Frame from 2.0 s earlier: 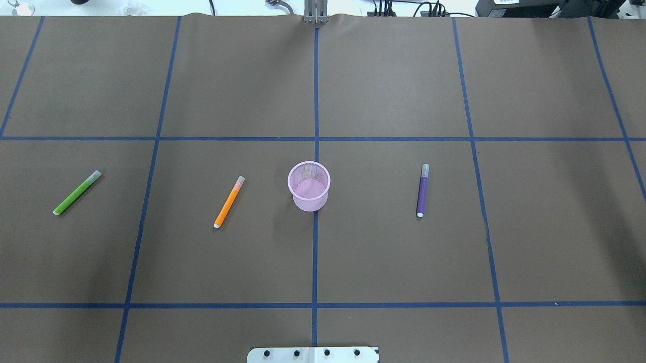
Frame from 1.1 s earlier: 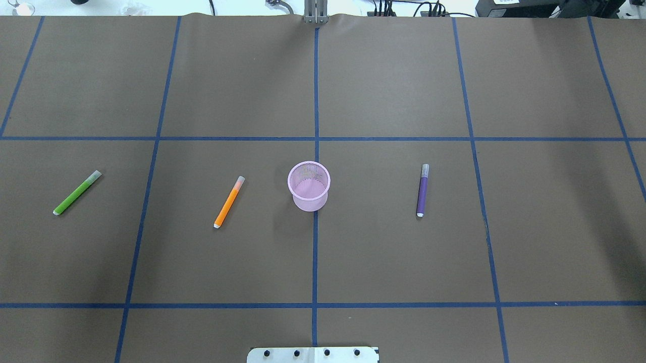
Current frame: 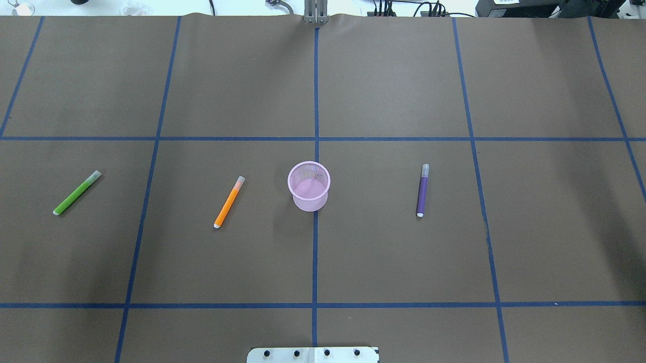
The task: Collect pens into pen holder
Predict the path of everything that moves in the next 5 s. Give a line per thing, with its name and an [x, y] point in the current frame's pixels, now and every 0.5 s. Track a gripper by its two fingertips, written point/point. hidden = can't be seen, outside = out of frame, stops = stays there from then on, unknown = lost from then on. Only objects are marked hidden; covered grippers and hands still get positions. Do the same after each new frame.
robot's left gripper: outside outside outside outside/[21, 153] outside/[30, 151] stops

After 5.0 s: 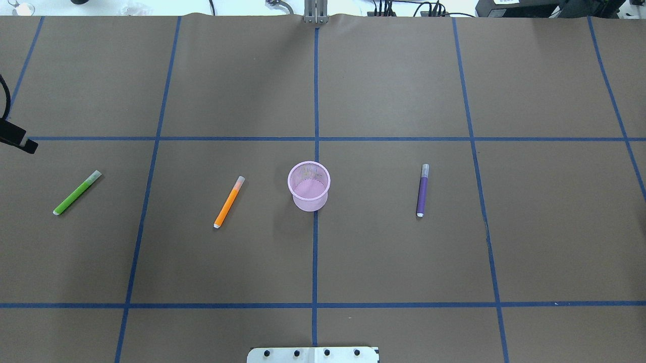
yellow pen: hidden hidden hidden hidden hidden hidden [610, 136] [544, 134] [459, 131] [384, 129] [350, 128]
robot's left gripper: outside/[34, 149] outside/[34, 150] outside/[33, 151] outside/[32, 151] outside/[35, 149] [34, 141]/[69, 147] [109, 151]/[145, 158] [154, 169]/[190, 179] [170, 171]/[206, 180] [179, 174]/[216, 180] [180, 177]/[218, 182]
robot's right gripper: outside outside outside outside outside outside [624, 135]/[631, 137] [550, 117]/[556, 119] [456, 110]/[462, 113] [388, 115]/[394, 119] [349, 113]/[356, 117]

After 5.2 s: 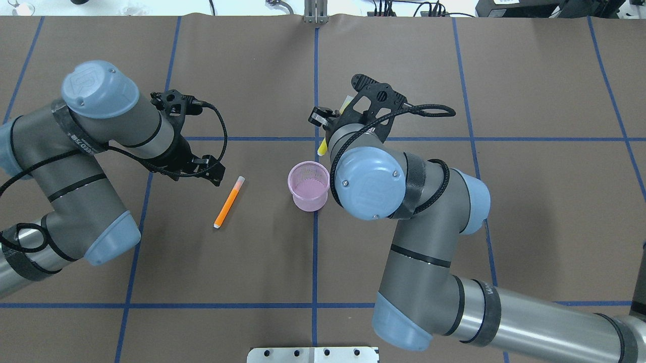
yellow pen: [335, 126] [323, 139] [318, 154] [315, 158] [306, 178] stops
robot's left gripper: [181, 177]/[218, 183] [181, 177]/[218, 183] [181, 177]/[218, 183] [181, 179]/[219, 184] [190, 187]/[227, 194] [200, 186]/[235, 194] [205, 181]/[236, 193] [219, 183]/[244, 193] [224, 190]/[242, 198] stops
robot's right gripper: [336, 116]/[344, 120] [324, 129]/[332, 132] [317, 144]/[326, 145] [314, 146]/[323, 147] [306, 143]/[330, 147] [339, 138]/[362, 142] [374, 134]/[397, 138] [400, 129]/[422, 134] [418, 124]/[440, 129] stops

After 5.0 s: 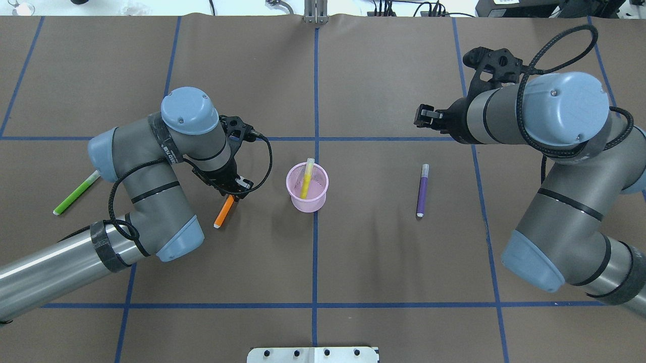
orange pen: [229, 202] [229, 202] [228, 200] [242, 183] [256, 165] [274, 153] [297, 153] [310, 159] [314, 163] [313, 167] [312, 179]
robot's left gripper: [226, 193]/[238, 199] [226, 194]/[237, 199] [228, 195]/[236, 198] [234, 188]/[240, 190] [246, 159]/[252, 162] [280, 141]/[287, 143] [294, 143]/[301, 146] [311, 157]/[319, 161] [312, 157]/[320, 161] [313, 155]/[320, 159] [294, 149]/[327, 166]
robot's right gripper: [419, 123]/[441, 129] [420, 123]/[441, 128] [420, 121]/[441, 127] [425, 117]/[447, 123] [439, 118]/[461, 123] [441, 120]/[463, 125] [442, 120]/[464, 125] [441, 122]/[466, 128] [438, 120]/[477, 131] [438, 122]/[477, 132] [435, 131]/[474, 141]

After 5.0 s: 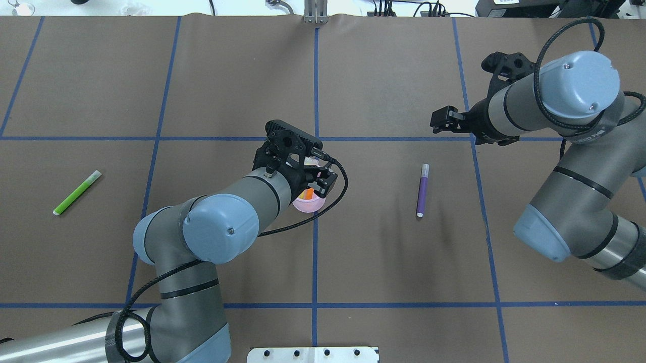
purple pen: [423, 191] [423, 191] [423, 191] [423, 191] [423, 191] [423, 191] [423, 190] [421, 183] [390, 164] [353, 135] [336, 137]
robot's left gripper: [297, 149]/[326, 165] [252, 144]/[290, 162] [198, 141]/[236, 152] [181, 142]/[220, 150] [181, 143]/[220, 151] [182, 145]/[221, 152] [182, 146]/[221, 153] [181, 146]/[220, 153] [164, 156]/[200, 164] [151, 164]/[186, 174] [156, 164]/[189, 174]
robot's right gripper: [436, 130]/[475, 140] [430, 152]/[468, 161] [419, 183]/[454, 190] [414, 177]/[444, 185] [412, 180]/[438, 188] [412, 188]/[433, 193] [421, 187]/[429, 189] [420, 175]/[427, 176] [389, 160]/[395, 162] [348, 129]/[355, 131] [323, 138]/[331, 139]

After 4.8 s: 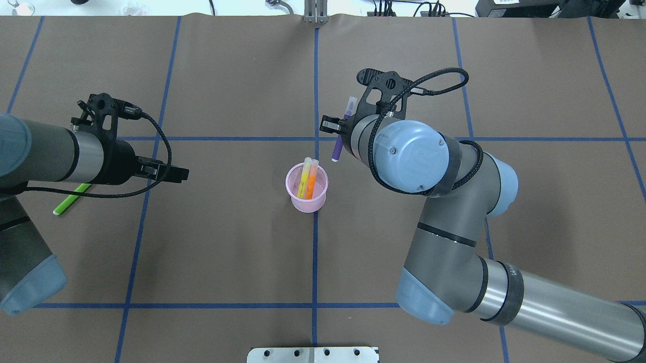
purple pen: [344, 129] [323, 151] [318, 157] [311, 171] [308, 178] stops
robot's left gripper: [154, 164]/[188, 174] [157, 163]/[190, 174] [157, 164]/[190, 174] [143, 163]/[176, 175] [82, 157]/[113, 178] [51, 158]/[76, 181] [67, 166]/[89, 186] [74, 172]/[89, 185] [78, 173]/[90, 183] [82, 177]/[93, 187] [83, 178]/[92, 188]
robot's right gripper: [332, 129]/[339, 130] [317, 152]/[325, 153] [315, 157]/[322, 157] [301, 153]/[328, 155] [332, 144]/[372, 151] [426, 124]/[461, 137] [506, 113]/[540, 129] [535, 118]/[571, 130] stops

